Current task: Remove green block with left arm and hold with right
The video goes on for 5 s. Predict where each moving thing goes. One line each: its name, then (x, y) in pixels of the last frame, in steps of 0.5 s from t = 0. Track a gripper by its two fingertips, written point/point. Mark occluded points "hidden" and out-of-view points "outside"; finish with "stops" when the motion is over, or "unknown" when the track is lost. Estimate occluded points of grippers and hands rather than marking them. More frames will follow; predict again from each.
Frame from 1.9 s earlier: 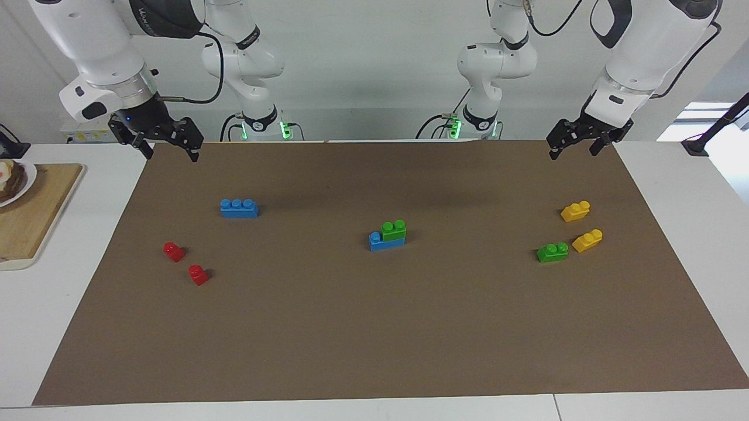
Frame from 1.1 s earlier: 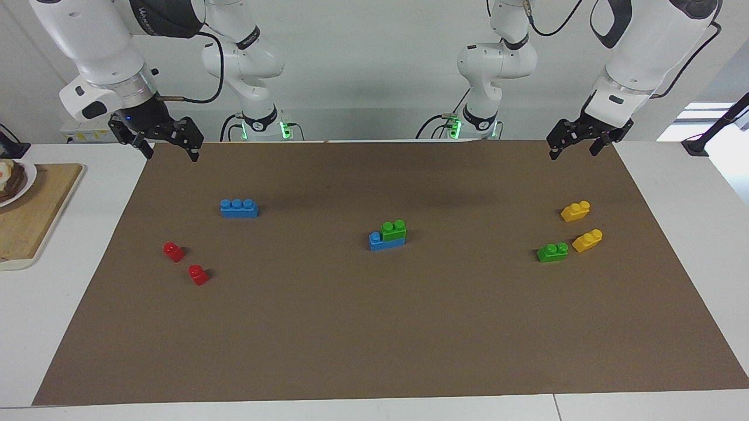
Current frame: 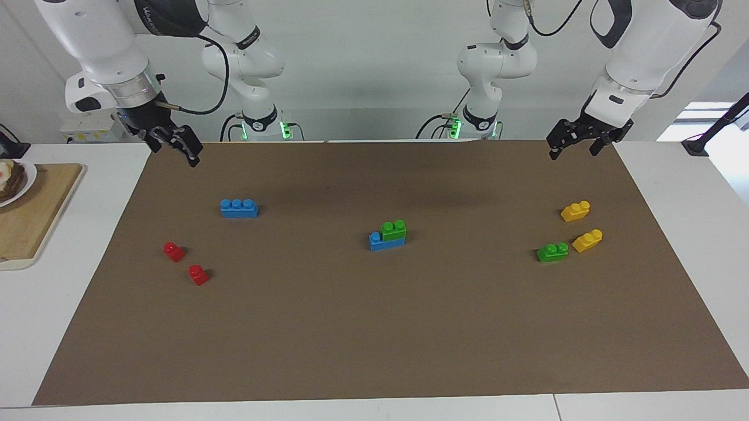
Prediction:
robot's right gripper: (158, 151)/(194, 163) (183, 147)/(204, 169) (216, 148)/(225, 176) (242, 162)/(243, 193) (271, 177)/(272, 209) (288, 187)/(290, 218) (306, 192)/(309, 223) (319, 199)/(321, 229) (332, 208)/(335, 237) (342, 213)/(345, 241) (354, 221)/(358, 249)

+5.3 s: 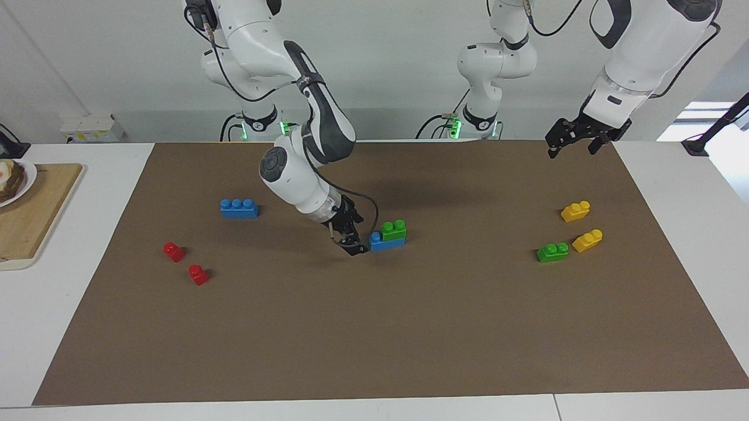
green toy brick: (393, 229) (393, 229) (393, 229) (394, 230) (394, 230) (395, 233) (396, 234) (395, 235) (394, 234) (396, 231) (428, 213)
robot's left gripper: (554, 156)/(591, 151) (531, 162)/(563, 153) (492, 165)/(512, 145) (452, 202)/(454, 172) (448, 235)/(433, 205) (409, 230)/(397, 203) (402, 238)/(389, 212) (398, 244)/(386, 219) (394, 243)/(387, 228) (394, 241)/(389, 231) (424, 220)/(421, 209)
robot's right gripper: (361, 223)/(365, 250) (363, 227)/(367, 254) (371, 229)/(375, 256) (378, 233)/(382, 259) (375, 234)/(379, 260) (377, 242)/(379, 256) stops

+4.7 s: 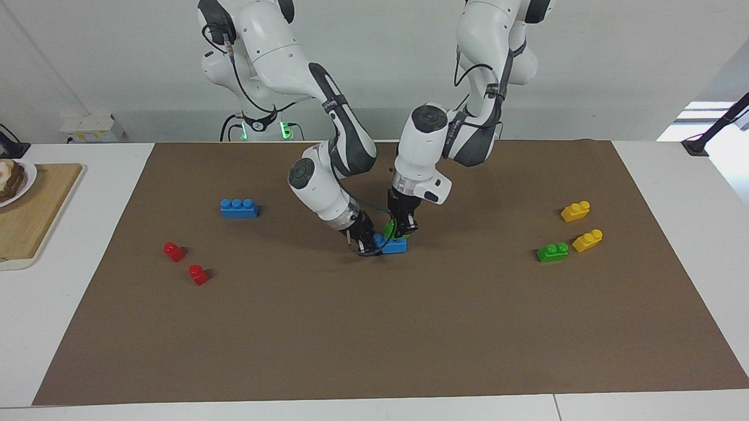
green toy brick: (397, 229) (442, 205) (463, 197) (509, 197) (541, 205) (534, 211) stops
long blue toy brick: (389, 244) (387, 247) (368, 253) (303, 247) (248, 239) stops
robot's left gripper: (398, 236)/(394, 227) (441, 213)/(439, 203) (471, 199)/(476, 191) (531, 192)/(540, 188) (531, 204)/(542, 203) (524, 208)/(534, 207) (522, 209)/(533, 208) (523, 209)/(550, 206) (543, 197)/(573, 194) (560, 180)/(593, 177) (559, 179)/(595, 177)
robot's right gripper: (378, 244)/(379, 254) (377, 247)/(377, 256) (339, 254)/(338, 265) (260, 248)/(259, 259) (239, 238)/(239, 248) (243, 238)/(242, 248) (236, 238)/(235, 248) (235, 230)/(233, 253) (216, 215)/(213, 242) (184, 198)/(193, 222) (161, 175)/(194, 184)

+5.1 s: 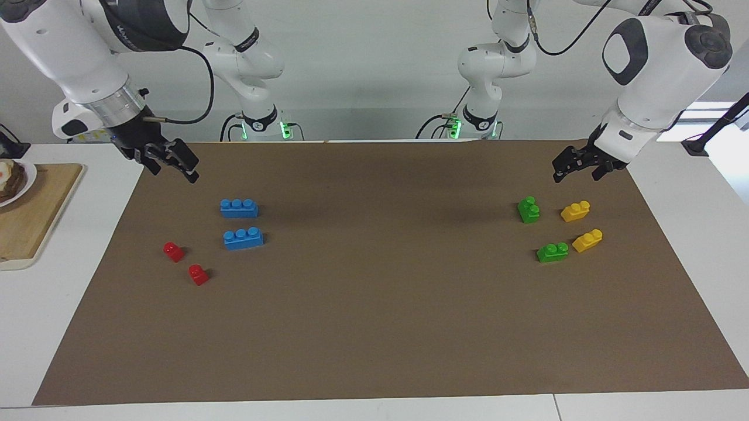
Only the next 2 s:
robot's left gripper: (556, 181)/(592, 179) (548, 171)/(584, 170) (540, 177)/(574, 174) stops
robot's right gripper: (157, 171)/(194, 177) (145, 170)/(188, 169) stops

